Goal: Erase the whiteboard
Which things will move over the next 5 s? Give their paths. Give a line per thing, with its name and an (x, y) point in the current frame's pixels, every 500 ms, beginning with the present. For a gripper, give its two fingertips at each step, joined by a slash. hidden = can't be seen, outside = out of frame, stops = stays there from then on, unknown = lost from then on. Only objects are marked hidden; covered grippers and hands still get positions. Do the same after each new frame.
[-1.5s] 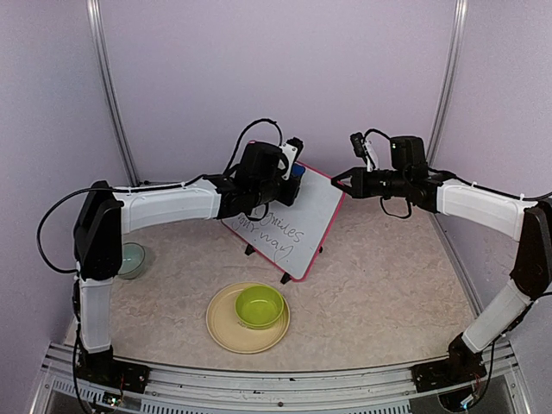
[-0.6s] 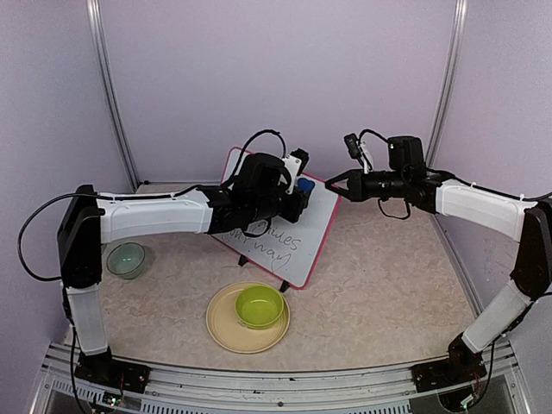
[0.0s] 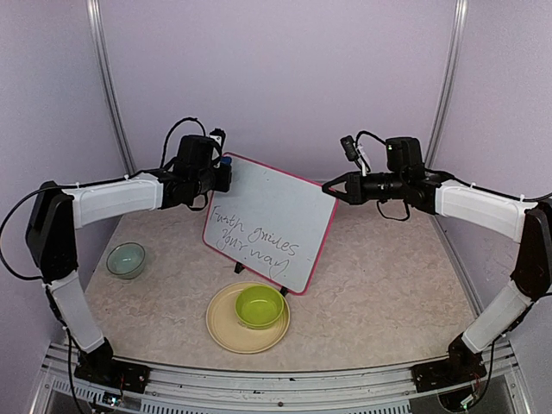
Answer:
blue eraser: (224, 169) (245, 177) (266, 185) (266, 197) (216, 191) (232, 197) (265, 208) (237, 191) (236, 188) (255, 196) (273, 204)
robot's left gripper: (219, 169)/(226, 170) (220, 172)/(226, 173) (257, 185)/(264, 187) (259, 201)/(266, 203) (211, 192)/(217, 193) (230, 198)/(236, 200) (267, 212)/(274, 215) (273, 212)/(280, 214) (203, 190)/(210, 190) (225, 196)/(231, 197) (263, 204)/(269, 206)

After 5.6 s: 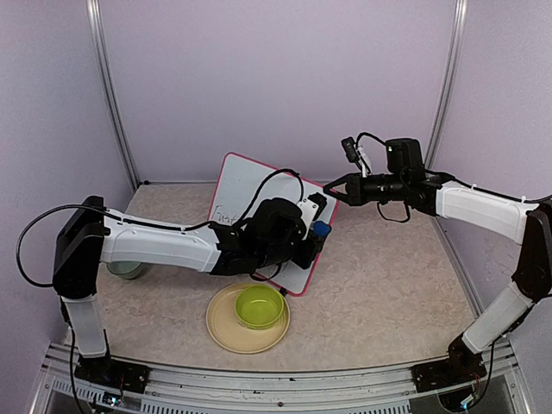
pink-framed whiteboard: (268, 221) (268, 221) (272, 221) (282, 218) (292, 216) stops
blue eraser: (318, 235) (305, 222) (246, 200) (239, 210) (230, 211) (242, 194) (248, 187) (249, 190) (245, 202) (240, 213) (243, 191)
robot's left gripper: (315, 236)/(322, 240) (302, 224)/(308, 228) (242, 207)/(249, 209) (236, 215)/(244, 216) (226, 210)/(232, 211) (241, 191)/(246, 192) (244, 185)/(250, 187) (248, 188)/(254, 191) (243, 200)/(248, 203) (237, 218)/(242, 220) (240, 187)/(245, 189)
robot's right gripper: (325, 190)/(326, 190) (325, 190)/(326, 190) (330, 188)/(331, 188) (341, 186)/(342, 185) (352, 188)/(353, 188) stops

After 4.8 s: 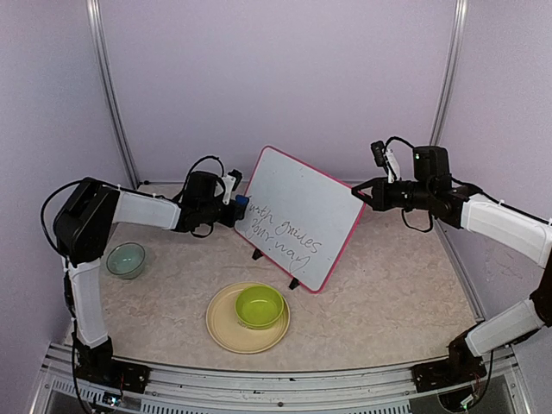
blue eraser: (241, 206) (242, 190) (236, 213) (242, 205) (240, 214) (238, 215) (242, 204) (238, 212) (240, 218) (244, 216) (245, 212)
robot's left gripper: (237, 207)/(243, 209) (240, 194)/(246, 197) (229, 219)/(234, 222) (237, 202)/(243, 205) (234, 220)/(239, 222) (234, 211)/(240, 213) (238, 207)/(243, 210) (234, 212)/(239, 215) (245, 201)/(251, 203) (237, 220)/(243, 222) (247, 193)/(253, 195)

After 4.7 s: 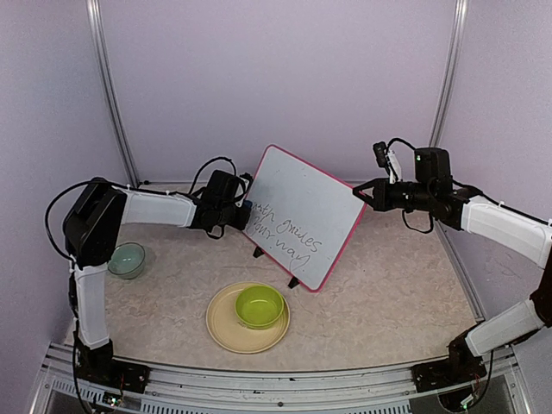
blue eraser: (246, 210) (245, 213) (244, 215) (253, 199) (251, 209) (248, 217) (251, 208) (250, 215) (249, 220) (251, 214) (251, 212)
robot's left gripper: (241, 211)/(246, 214) (246, 200)/(251, 202) (239, 215)/(245, 217) (252, 195)/(257, 197) (248, 213)/(252, 215) (244, 221)/(248, 224) (249, 206)/(254, 209) (251, 207)/(255, 210) (243, 230)/(248, 232) (256, 194)/(260, 196) (245, 218)/(250, 219)

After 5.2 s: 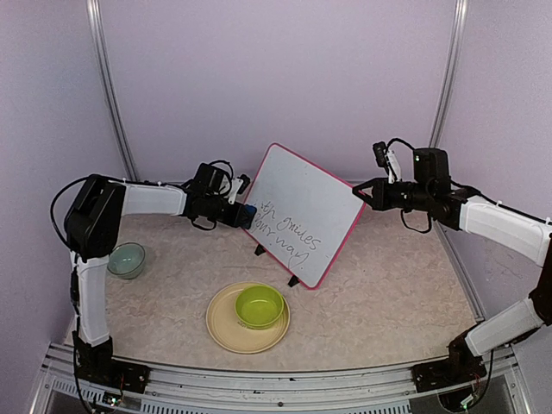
blue eraser: (248, 216) (253, 199) (250, 211) (255, 199) (255, 206) (254, 210) (259, 206) (255, 221) (262, 197) (260, 197) (258, 201)
robot's left gripper: (245, 217)/(250, 219) (251, 201)/(255, 202) (247, 218)/(252, 219) (251, 206)/(256, 207) (256, 202)/(261, 203) (252, 214)/(257, 215) (258, 209)/(263, 210) (253, 224)/(258, 225) (260, 197)/(265, 198) (252, 226)/(256, 226) (257, 201)/(262, 202)

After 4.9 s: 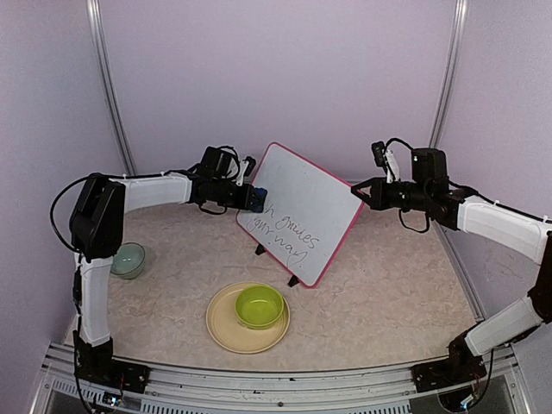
blue eraser: (258, 199) (255, 215) (257, 216) (267, 204) (266, 209) (264, 214) (266, 217) (268, 220) (274, 210) (270, 220) (266, 224)
robot's left gripper: (257, 202)/(262, 202) (253, 221)/(258, 221) (255, 218)/(260, 219) (264, 214)/(269, 215) (258, 223)/(263, 223) (262, 216)/(267, 217) (258, 228)/(263, 229) (267, 228)/(273, 229) (274, 208)/(279, 208) (268, 228)/(273, 228) (265, 228)/(270, 228)

